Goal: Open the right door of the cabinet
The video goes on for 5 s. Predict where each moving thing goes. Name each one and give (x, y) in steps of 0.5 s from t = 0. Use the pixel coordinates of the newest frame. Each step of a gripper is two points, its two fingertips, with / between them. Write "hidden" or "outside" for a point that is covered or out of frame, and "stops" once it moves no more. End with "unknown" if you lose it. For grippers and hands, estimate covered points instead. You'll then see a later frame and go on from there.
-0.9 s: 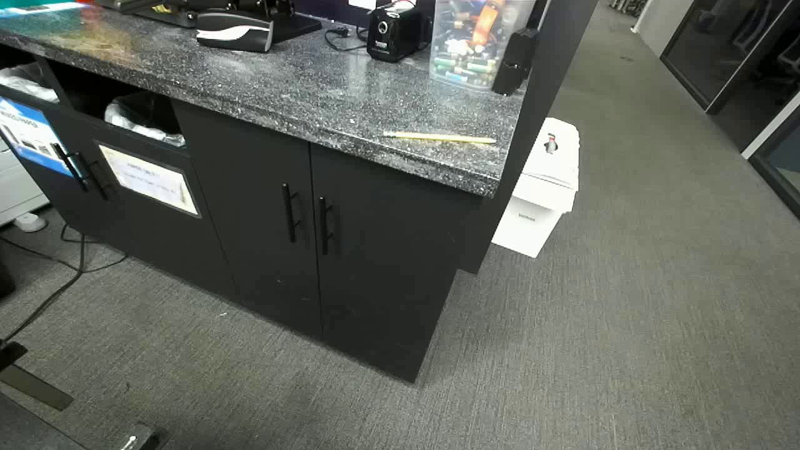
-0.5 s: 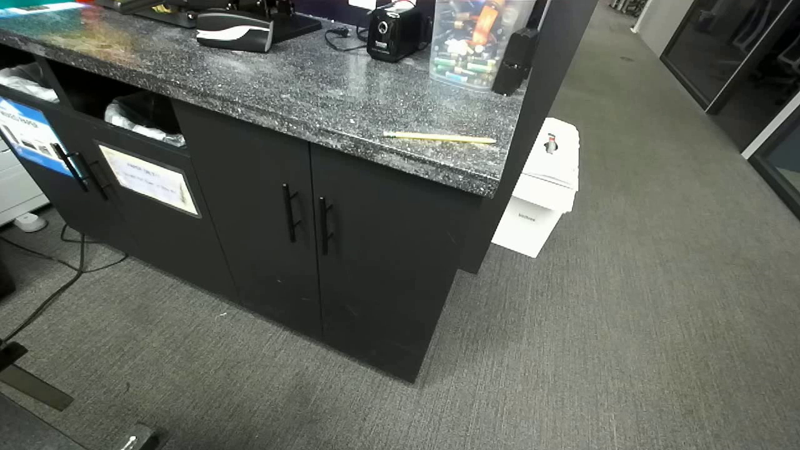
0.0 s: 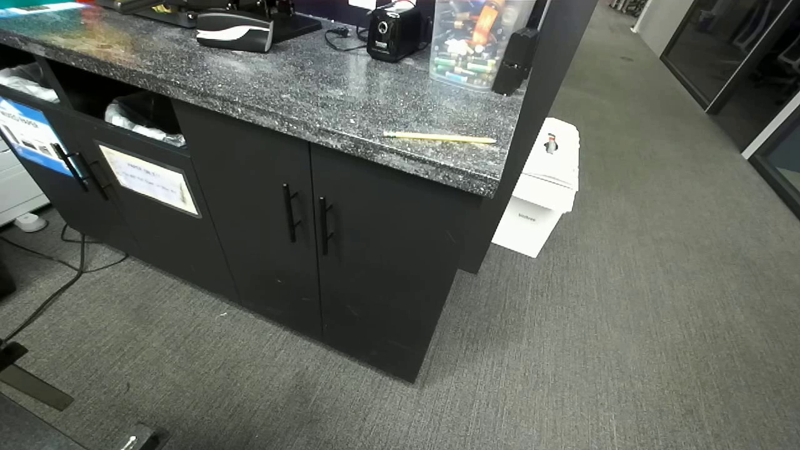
gripper: outside outside (359, 117)/(247, 71) (384, 225)/(323, 199) (368, 262)/(322, 244) (373, 269)/(330, 253) (352, 261)/(310, 250) (344, 234)/(302, 229) (342, 226)/(315, 222) (327, 225)/(320, 224) (327, 227)/(320, 226)

